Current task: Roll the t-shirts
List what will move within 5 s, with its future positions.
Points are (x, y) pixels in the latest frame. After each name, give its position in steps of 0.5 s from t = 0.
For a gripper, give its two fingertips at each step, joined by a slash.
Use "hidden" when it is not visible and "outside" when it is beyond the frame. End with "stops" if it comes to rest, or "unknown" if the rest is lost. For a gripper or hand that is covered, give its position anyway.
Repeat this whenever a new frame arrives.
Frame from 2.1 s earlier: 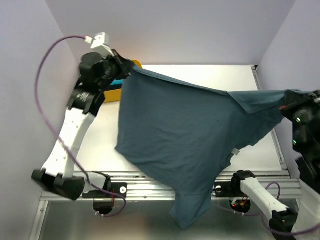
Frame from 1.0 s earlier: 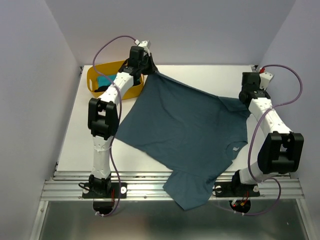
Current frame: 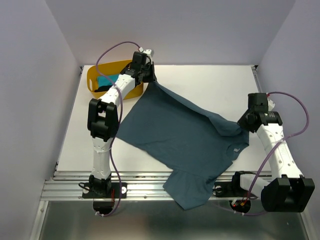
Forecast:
robot's left gripper: (156, 79)/(156, 79) (154, 80)/(154, 80) (151, 90)/(151, 90) (149, 92)/(149, 92) (148, 94)/(148, 94) (141, 94)/(152, 94) (152, 94)/(163, 94) (151, 99)/(161, 99) (139, 89)/(150, 89) (129, 89)/(139, 89) (149, 93)/(159, 94)
robot's right gripper: (243, 126)/(243, 126) (237, 133)/(237, 133) (235, 136)/(235, 136) (235, 141)/(235, 141) (233, 142)/(235, 144) (230, 139)/(240, 149) (229, 142)/(233, 146) (225, 140)/(228, 143) stops

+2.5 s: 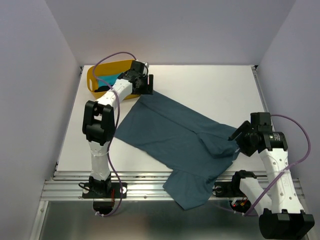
rolled turquoise t-shirt: (117, 79) (116, 79) (115, 78) (115, 78) (114, 78) (113, 77) (113, 77) (112, 77) stops
robot's left gripper: (141, 94)/(152, 94) (153, 94)/(164, 95) (150, 98)/(160, 99) (138, 89)/(149, 89) (130, 90)/(140, 89) (149, 93)/(159, 94) (150, 100)/(159, 100) (150, 96)/(160, 95) (149, 89)/(159, 88) (150, 94)/(160, 94) (151, 95)/(161, 94)
robot's right gripper: (230, 139)/(239, 149) (229, 143)/(232, 146) (225, 139)/(228, 142) (225, 138)/(228, 141) (226, 137)/(229, 140) (226, 139)/(229, 142) (227, 133)/(230, 135) (231, 112)/(238, 117) (225, 136)/(231, 143) (222, 142)/(225, 147) (222, 143)/(222, 143)

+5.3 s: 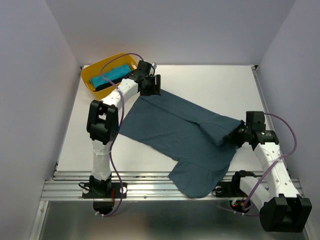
robot's left gripper: (151, 95)/(161, 94) (151, 95)/(161, 94) (151, 97)/(161, 97) (150, 99)/(160, 98) (150, 100)/(160, 99) stops
robot's right gripper: (223, 138)/(223, 138) (225, 133)/(229, 137) (204, 144)/(210, 145) (204, 144)/(211, 144) (208, 142)/(208, 142) (201, 140)/(209, 140) (212, 133)/(227, 140) (216, 148)/(228, 159) (216, 151)/(221, 156) (219, 152)/(219, 152) (218, 152)/(218, 152)

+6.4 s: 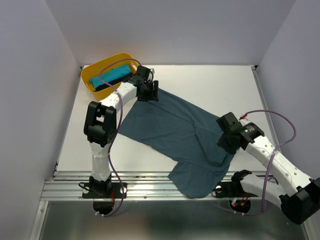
robot's right gripper: (220, 145)/(226, 149) (201, 149)/(208, 150) (203, 150)/(206, 150) (203, 146)/(203, 146) (202, 148)/(211, 149) (190, 144)/(197, 144) (199, 147)/(199, 147) (203, 145)/(206, 145) (204, 140)/(211, 141) (200, 140)/(207, 140) (187, 144)/(192, 144)

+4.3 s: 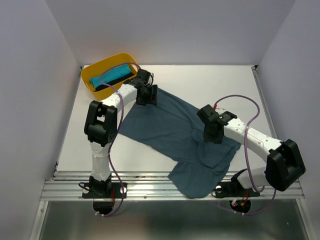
dark blue-grey t-shirt: (182, 139) (184, 137) (185, 136) (186, 135) (188, 134) (189, 133) (190, 132) (191, 131) (193, 130) (194, 129) (195, 128)
robot's left gripper: (146, 105)/(157, 105) (146, 105)/(156, 105) (146, 105)/(156, 105) (146, 105)/(156, 105) (147, 105)/(157, 105) (147, 105)/(157, 105) (148, 105)/(158, 105) (148, 105)/(158, 106) (151, 102)/(161, 102) (153, 100)/(162, 100) (155, 97)/(165, 97)
robot's right gripper: (208, 140)/(215, 142) (184, 140)/(189, 140) (193, 145)/(198, 145) (200, 144)/(205, 145) (205, 142)/(205, 142) (199, 142)/(199, 142) (187, 147)/(195, 146) (204, 139)/(210, 141) (228, 135)/(232, 139) (233, 138)/(238, 142) (241, 126)/(245, 131)

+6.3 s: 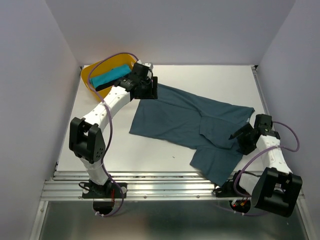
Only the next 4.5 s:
dark blue-grey t-shirt: (196, 127) (196, 127) (196, 127) (196, 127) (196, 127) (196, 126) (196, 123) (196, 119) (196, 116) (196, 116)
robot's left gripper: (146, 97)/(157, 97) (146, 97)/(157, 97) (145, 97)/(157, 97) (146, 97)/(157, 97) (147, 104)/(157, 104) (144, 115)/(154, 115) (147, 105)/(157, 105) (135, 103)/(148, 102) (129, 123)/(139, 119) (132, 124)/(140, 119)
robot's right gripper: (229, 138)/(236, 149) (226, 139)/(231, 147) (229, 141)/(229, 141) (232, 135)/(236, 141) (226, 134)/(226, 134) (229, 137)/(229, 137) (228, 127)/(228, 127) (229, 111)/(238, 118) (222, 130)/(232, 138) (221, 130)/(232, 139)

